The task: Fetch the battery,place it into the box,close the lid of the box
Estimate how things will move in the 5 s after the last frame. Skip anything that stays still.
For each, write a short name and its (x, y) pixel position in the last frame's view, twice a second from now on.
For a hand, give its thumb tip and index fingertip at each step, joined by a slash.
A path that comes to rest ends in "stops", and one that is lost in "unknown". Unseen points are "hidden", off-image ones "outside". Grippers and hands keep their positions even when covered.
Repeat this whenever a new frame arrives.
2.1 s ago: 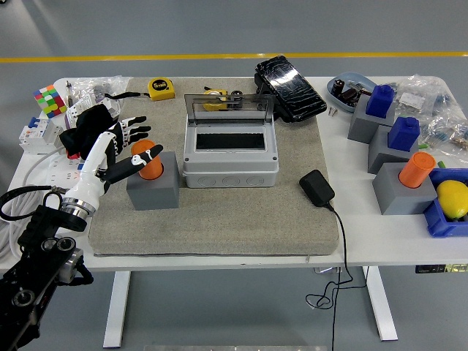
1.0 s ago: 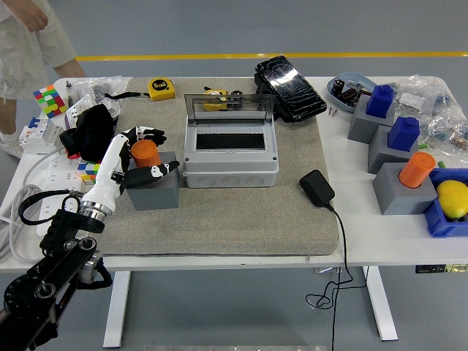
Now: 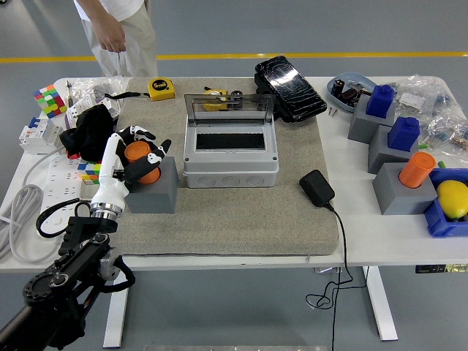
orange cylindrical battery: (143, 162) (152, 157) (187, 138) (236, 136) (234, 135) (223, 135) (212, 139) (209, 139) (208, 140) (212, 140) (227, 141)
white and black robot hand: (170, 141)/(154, 138) (180, 136)/(166, 142) (223, 133)/(210, 133) (271, 149)/(261, 120) (267, 156)/(264, 121) (258, 155)/(258, 116) (270, 163)/(270, 115) (268, 160)/(269, 113) (249, 156)/(245, 112) (219, 162)/(212, 122) (215, 161)/(208, 121)
human hand on the left: (124, 45)/(120, 52) (126, 56)/(125, 65) (130, 48)/(128, 54) (148, 48)/(146, 54) (138, 55)/(137, 61) (138, 54)/(136, 61) (141, 55)/(140, 62) (146, 57)/(144, 65) (149, 59)/(148, 69) (145, 59)/(142, 69) (146, 59)/(144, 67)
human hand on the right: outside outside (274, 49)/(283, 69) (262, 106)/(281, 134) (261, 109)/(278, 138) (258, 110)/(277, 136) stops

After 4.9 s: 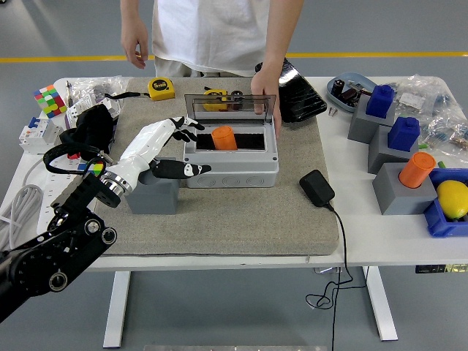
orange cylindrical battery: (225, 140) (234, 141) stops
transparent box lid: (230, 108) (230, 108) (230, 108) (230, 108) (231, 113) (231, 124) (230, 127) (230, 136) stops
white and black robot hand: (210, 168)/(203, 128) (235, 135)/(225, 93) (263, 118)/(251, 75) (262, 129)/(252, 90) (259, 142)/(249, 100) (261, 162)/(255, 121) (260, 159)/(253, 119) (262, 167)/(254, 128) (199, 125)/(186, 95) (150, 104)/(132, 79) (133, 97)/(112, 76)
human hand on the left: (146, 59)/(143, 67) (149, 59)/(147, 67) (152, 59)/(149, 67) (152, 59)/(148, 68) (149, 59)/(146, 67) (149, 52)/(146, 59) (147, 33)/(145, 39) (76, 8)/(72, 12) outside outside outside
human hand on the right: (259, 113)/(277, 137) (258, 113)/(278, 137) (258, 113)/(278, 137) (258, 113)/(278, 137) (260, 110)/(279, 137) (259, 113)/(279, 138) (258, 113)/(278, 136) (176, 53)/(192, 64) outside outside outside

